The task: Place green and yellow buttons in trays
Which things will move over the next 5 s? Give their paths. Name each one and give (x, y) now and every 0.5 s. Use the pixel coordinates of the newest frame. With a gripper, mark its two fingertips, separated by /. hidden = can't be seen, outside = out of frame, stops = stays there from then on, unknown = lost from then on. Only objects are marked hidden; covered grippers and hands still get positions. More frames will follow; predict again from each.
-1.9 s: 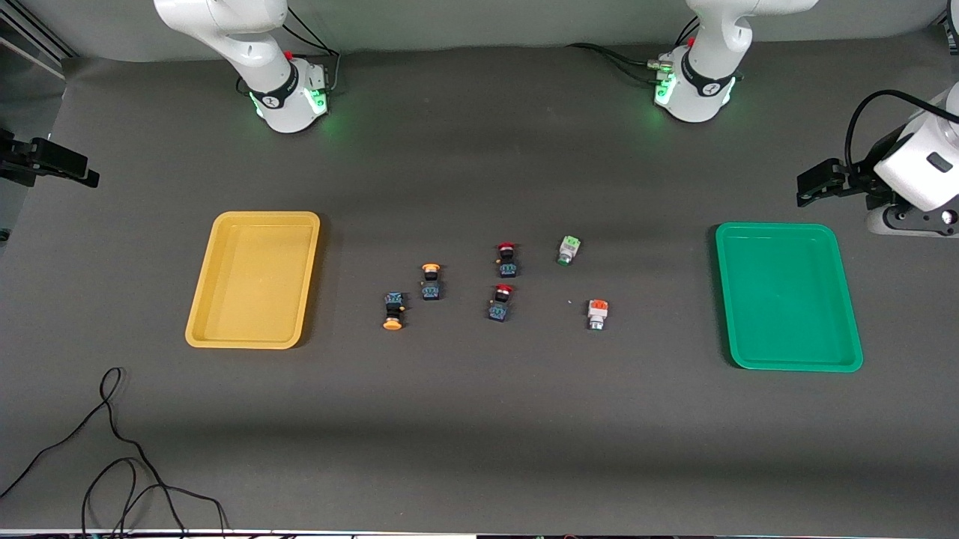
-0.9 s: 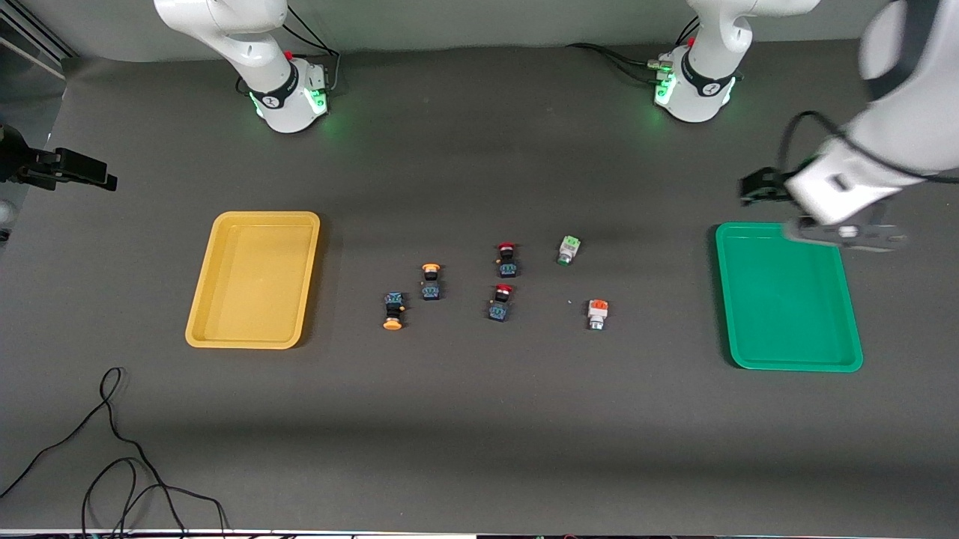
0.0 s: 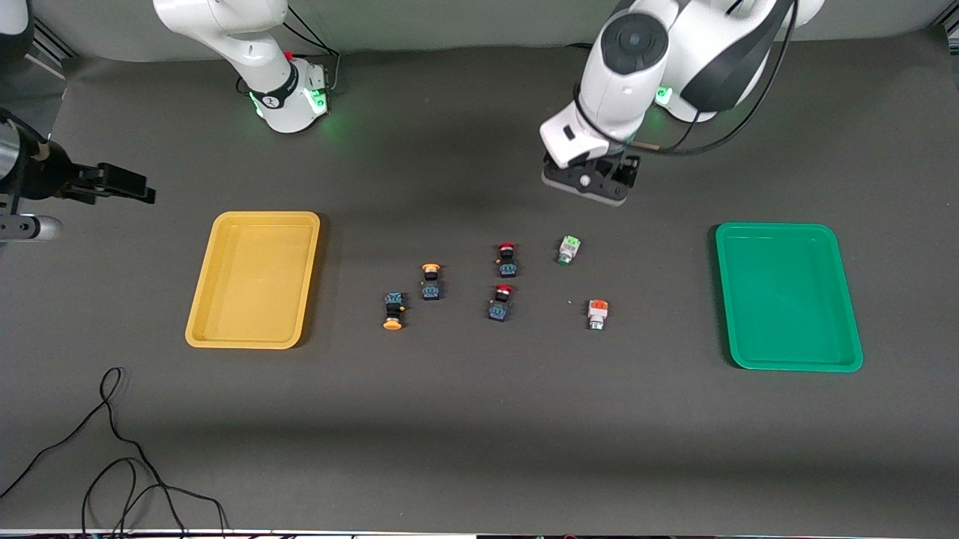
white switch with green button: (568, 250) (568, 250) (568, 250) hidden hidden hidden (789, 270) (761, 286) (752, 290) hidden (752, 290)
black switch with yellow button: (394, 310) (394, 310) (394, 310) (394, 310) (394, 310) (390, 311) (365, 309) (290, 293) (246, 286) (269, 293) (276, 295)
robot's left gripper: (561, 172)/(608, 186) (559, 217)/(598, 228) (557, 235)/(592, 246) (559, 246)/(581, 251) (578, 250)/(596, 251) (719, 237)/(739, 234) (774, 266)/(793, 264) (745, 288)/(765, 287) (787, 285)/(837, 286) (713, 300)/(760, 302) (583, 290)/(629, 292)
robot's right gripper: (97, 198)/(151, 198) (201, 221)/(254, 221) (282, 263)/(328, 265) (342, 290)/(381, 295) (363, 304)/(401, 309) (374, 307)/(405, 311) (369, 305)/(387, 307) (263, 273)/(284, 273) (243, 287)/(263, 285) (262, 295)/(280, 293) (256, 289)/(293, 285)

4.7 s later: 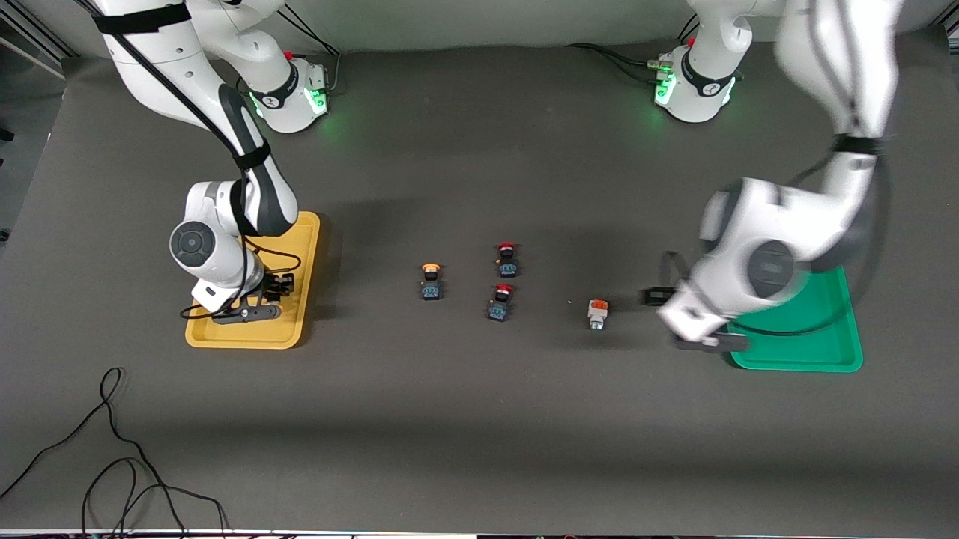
white button switch with orange top: (598, 313) hidden hidden hidden hidden (724, 296) (757, 298) (791, 300) (808, 301) stops
black switch with yellow button: (430, 281) (430, 281) (430, 281) (430, 281) hidden hidden hidden hidden (245, 262) (220, 274) (235, 284)
robot's left gripper: (654, 302)/(700, 303) (585, 294)/(629, 296) (577, 307)/(617, 310) (586, 311)/(605, 312) (618, 299)/(637, 298) (759, 283)/(781, 282) (864, 285)/(885, 283) (804, 298)/(821, 298) (823, 291)/(867, 291) (904, 240)/outside (823, 219)/(885, 226)
robot's right gripper: (266, 295)/(285, 293) (248, 282)/(289, 278) (293, 267)/(334, 269) (380, 271)/(422, 275) (417, 292)/(455, 296) (422, 292)/(453, 296) (429, 295)/(446, 297) (353, 279)/(372, 283) (234, 274)/(253, 274) (212, 289)/(230, 288) (233, 296)/(250, 295)

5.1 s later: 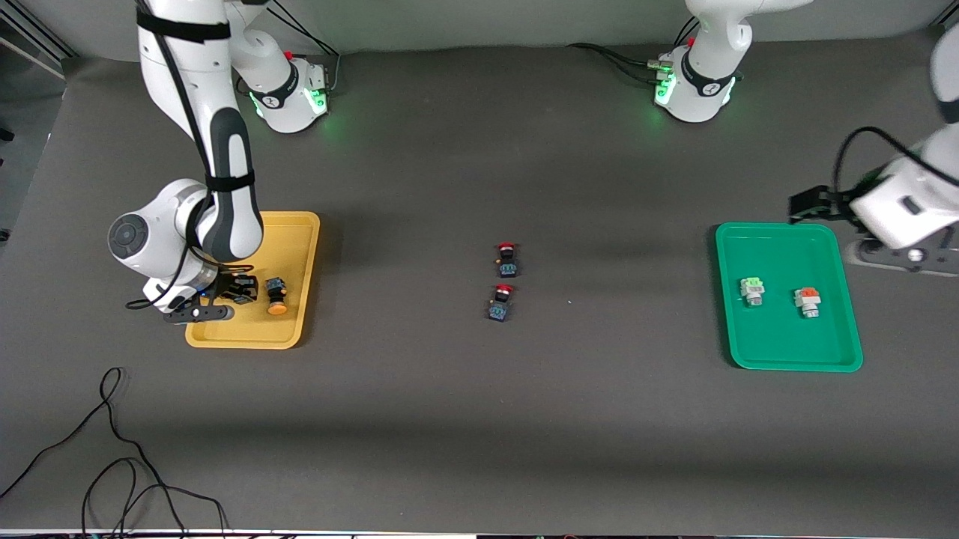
robot's right gripper: (236, 298)/(253, 297) (232, 302)/(254, 300) (203, 292)/(241, 287) (153, 251)/(198, 243) (87, 202)/(146, 199) (70, 200)/(129, 200) (67, 199)/(124, 204) (83, 217)/(139, 223) (62, 213)/(122, 214) (45, 199)/(102, 197) (69, 177)/(124, 173)

